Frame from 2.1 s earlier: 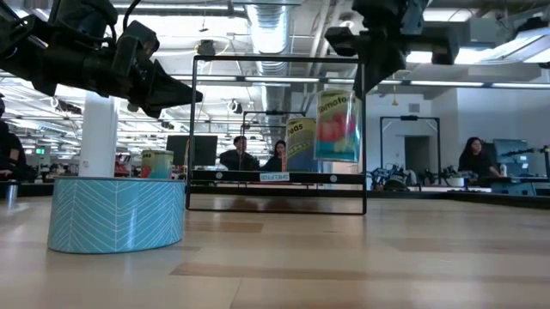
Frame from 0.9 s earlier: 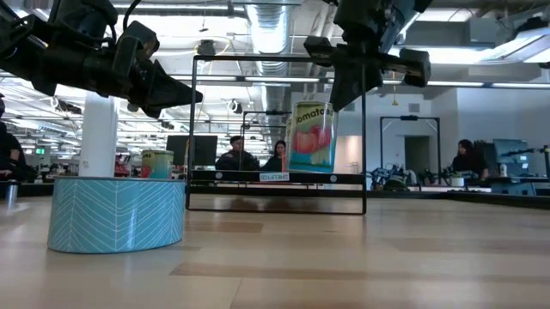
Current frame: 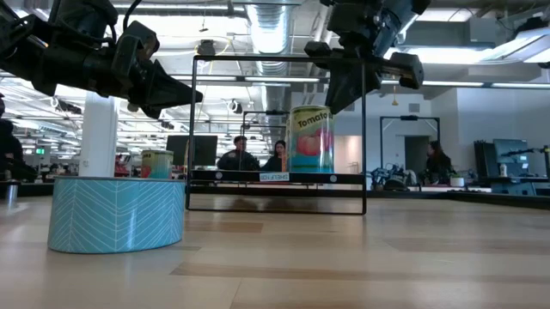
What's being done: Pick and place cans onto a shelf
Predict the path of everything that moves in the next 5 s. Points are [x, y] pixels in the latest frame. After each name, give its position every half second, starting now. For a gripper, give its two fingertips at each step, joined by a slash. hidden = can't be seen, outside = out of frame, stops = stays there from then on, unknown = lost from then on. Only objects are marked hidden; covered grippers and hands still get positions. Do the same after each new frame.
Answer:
tomato can: [156, 173] [156, 173] [156, 173] [156, 173] [156, 173] [156, 173] [156, 173] [158, 173] [167, 167] [205, 136] [163, 170]
robot's left gripper: [203, 97]/[203, 97] [203, 97]/[203, 97] [203, 96]/[203, 96] [209, 98]/[209, 98] [207, 114]/[207, 114] [185, 122]/[185, 122] [162, 134]/[165, 135] [161, 150]/[163, 154] [168, 152]/[168, 153] [210, 93]/[210, 93] [225, 88]/[225, 88]
robot's right gripper: [332, 115]/[324, 113] [331, 96]/[316, 88] [370, 67]/[370, 67] [378, 75]/[377, 75] [387, 87]/[387, 87] [393, 88]/[392, 88] [393, 84]/[393, 84] stops

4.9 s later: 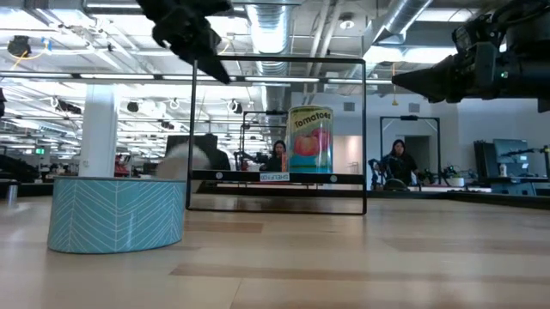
tomato can: [183, 168] [84, 176] [34, 177] [34, 177] [33, 177] [32, 177] [55, 167] [116, 142] [176, 116] [213, 102] [215, 106]
robot's left gripper: [229, 83]/[229, 83] [176, 103]/[176, 103] [122, 108]/[123, 107] [82, 126]/[99, 131] [65, 142]/[83, 153] [36, 162]/[56, 176] [56, 169]/[73, 181] [83, 157]/[96, 163] [188, 110]/[200, 102] [204, 95]/[211, 87] [207, 99]/[207, 93]

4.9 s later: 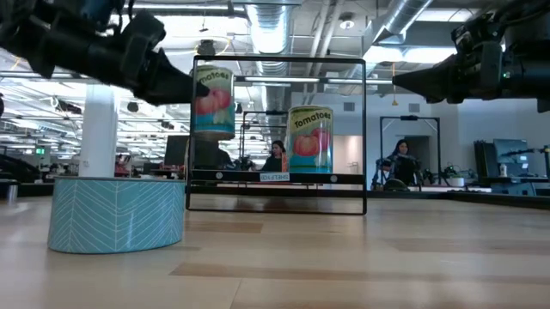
tomato can: [214, 103] [222, 117] [238, 129] [250, 136] stops
robot's left gripper: [207, 97]/[207, 91] [218, 109]/[214, 105] [239, 127]/[233, 122] [246, 133]/[239, 129] [246, 134]/[235, 132] [245, 137]/[234, 134] [244, 138]/[234, 134] [244, 138]/[234, 134] [243, 139]/[232, 136] [243, 142]/[232, 137] [242, 146]/[232, 142]

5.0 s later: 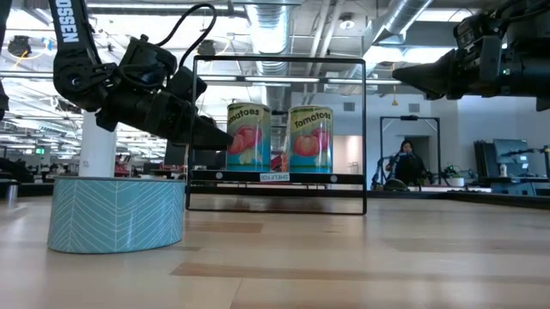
robot's left gripper: [242, 146]/[232, 142] [227, 145]/[219, 143] [228, 145]/[226, 144] [226, 142]/[224, 141] [229, 135]/[228, 135] [233, 130]/[231, 130] [227, 125]/[226, 124] [198, 91]/[196, 89] [187, 90]/[186, 88] [187, 91]/[186, 90] [189, 99]/[188, 97]
robot's right gripper: [393, 73]/[393, 73] [393, 73]/[393, 73] [393, 73]/[393, 73] [393, 73]/[393, 73] [393, 73]/[393, 73] [393, 73]/[393, 73] [392, 71]/[391, 71] [426, 79]/[426, 79] outside outside outside

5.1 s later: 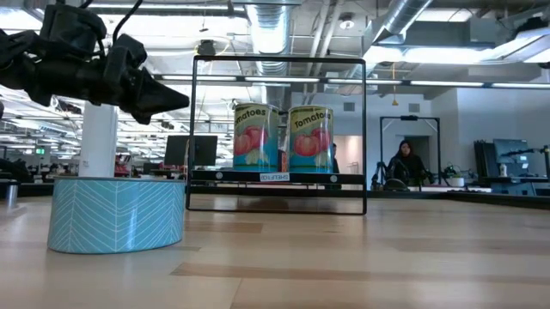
orange can: hidden [487, 34] [321, 52] hidden hidden hidden hidden hidden hidden hidden hidden
robot's left gripper: [189, 101]/[189, 100] [194, 93]/[194, 91] [191, 105]/[191, 103] [189, 113]/[189, 112] [189, 114]/[189, 113] [189, 115]/[188, 114] [189, 115]/[188, 114] [188, 117]/[188, 115] [188, 117]/[188, 115] [188, 117]/[188, 115] [201, 119]/[201, 119]
robot's right gripper: outside [531, 5]/[528, 8] [328, 39]/[328, 39] [267, 112]/[267, 112] [262, 147]/[262, 147] [261, 147]/[261, 147] [259, 146]/[259, 146] [259, 155]/[258, 154] [260, 156]/[259, 154] [260, 146]/[258, 143] [279, 97]/[278, 97]

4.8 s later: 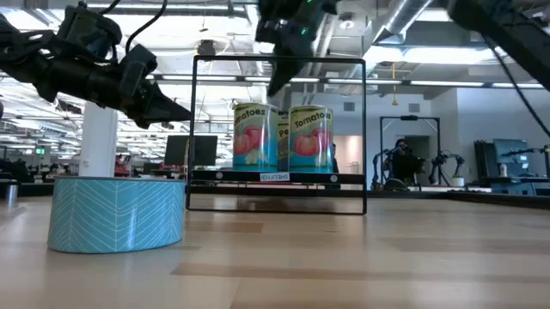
robot's left gripper: [192, 116]/[192, 116] [214, 133]/[214, 133] [235, 147]/[235, 147] [240, 152]/[240, 152] [239, 149]/[239, 149] [236, 149]/[236, 149] [239, 141]/[239, 141] [245, 160]/[245, 160] [252, 161]/[252, 161] [241, 167]/[241, 167] [244, 160]/[244, 160]
robot's right gripper: [269, 101]/[268, 101] [287, 112]/[287, 112] [298, 127]/[298, 127] [308, 128]/[308, 128] [312, 127]/[312, 127] [315, 128]/[314, 129] [305, 98]/[305, 99] [310, 105]/[310, 105] [316, 75]/[315, 75] [323, 65]/[323, 65] [322, 67]/[322, 67]

